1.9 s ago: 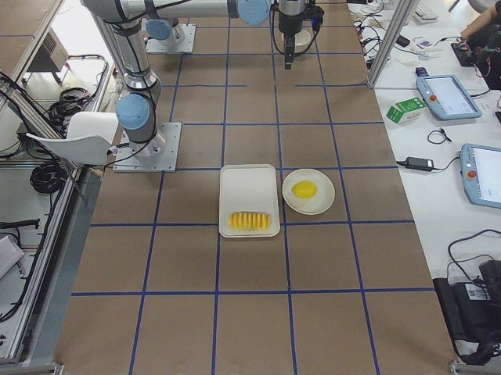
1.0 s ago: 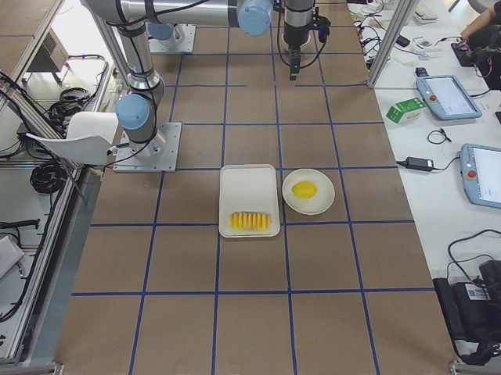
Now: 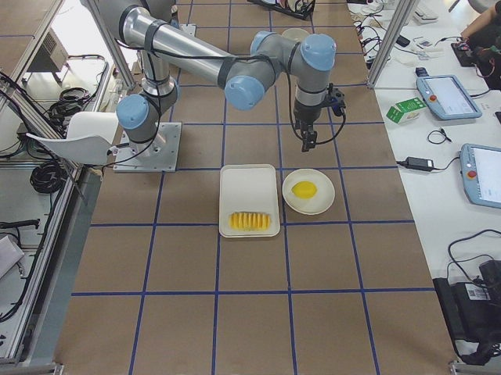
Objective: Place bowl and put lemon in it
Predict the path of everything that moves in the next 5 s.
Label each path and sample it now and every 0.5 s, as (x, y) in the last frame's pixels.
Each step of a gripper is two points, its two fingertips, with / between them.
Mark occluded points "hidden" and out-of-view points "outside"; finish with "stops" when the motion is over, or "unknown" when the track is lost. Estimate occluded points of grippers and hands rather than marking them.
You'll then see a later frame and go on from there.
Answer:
yellow lemon: (305, 190) (305, 190) (305, 190) (305, 190) (305, 186) (305, 182) (295, 150) (284, 112) (279, 82) (279, 62) (280, 58)
white bowl: (296, 40) (296, 40) (296, 40) (296, 40) (299, 39) (302, 39) (293, 54) (285, 69) (283, 73) stops
right gripper: (305, 152)/(311, 146) (315, 181)/(321, 174) (316, 192)/(321, 185) (315, 201)/(320, 193) (316, 196)/(321, 188) (316, 190)/(321, 184) (305, 159)/(309, 152) (292, 121)/(296, 114) (285, 90)/(287, 83) (284, 69)/(285, 63) (286, 64)/(287, 58)
left gripper: outside outside outside (296, 37)/(296, 32) (298, 35)/(298, 31) (300, 34)/(300, 31) (292, 49)/(292, 46) (284, 63)/(284, 60) (283, 67)/(283, 63) outside outside

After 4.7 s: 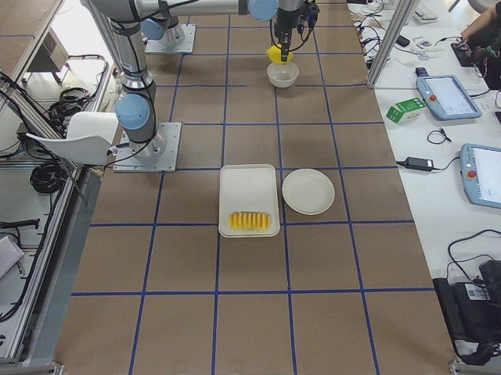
yellow lemon: (279, 55) (281, 59) (282, 64) (280, 71) (280, 72) stops
right gripper: (284, 62)/(285, 55) (287, 65)/(288, 59) (289, 68)/(290, 62) (286, 75)/(287, 69) (285, 66)/(286, 60) (284, 58)/(285, 52) (279, 55)/(279, 50) (270, 60)/(270, 54) stops

